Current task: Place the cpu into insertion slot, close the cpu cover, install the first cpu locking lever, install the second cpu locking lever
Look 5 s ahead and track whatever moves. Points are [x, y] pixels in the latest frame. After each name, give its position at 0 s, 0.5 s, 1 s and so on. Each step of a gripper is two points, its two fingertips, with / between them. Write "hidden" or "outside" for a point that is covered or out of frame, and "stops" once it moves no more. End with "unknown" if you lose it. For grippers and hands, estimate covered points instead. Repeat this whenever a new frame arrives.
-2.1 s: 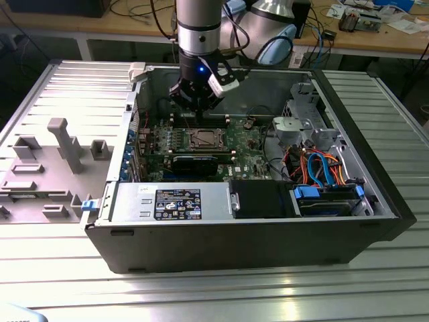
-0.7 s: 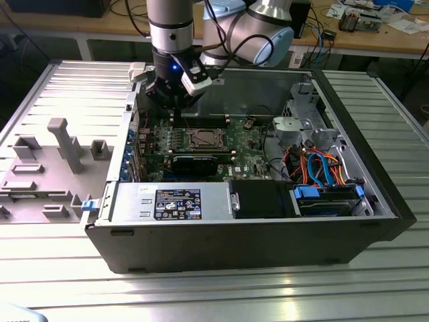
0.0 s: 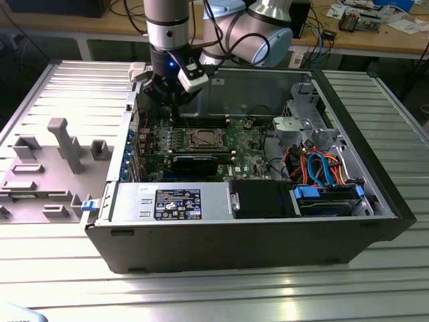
metal CPU locking lever: [186, 122] [186, 122] [187, 122] [187, 121] [191, 122] [195, 122] [199, 122] [202, 122] stops
gripper: [177, 123]/[177, 123] [177, 120]/[177, 120] [180, 119]/[179, 119] [182, 119]/[182, 119] [185, 119]/[185, 119] [187, 119]/[187, 119] [190, 119]/[190, 119] stops

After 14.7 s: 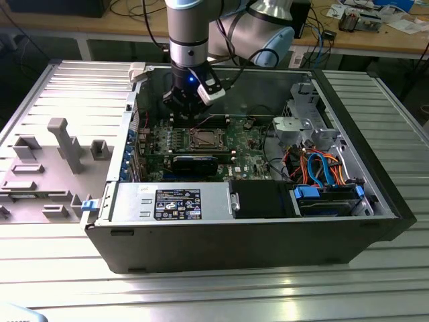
gripper: [193, 131]/[192, 131] [192, 131]/[192, 131] [193, 132]/[193, 132] [197, 133]/[197, 133] [199, 134]/[199, 134] [201, 134]/[201, 135] [204, 135]/[203, 135] [206, 135]/[205, 135] [208, 135]/[208, 135] [211, 135]/[211, 135] [213, 135]/[213, 135]

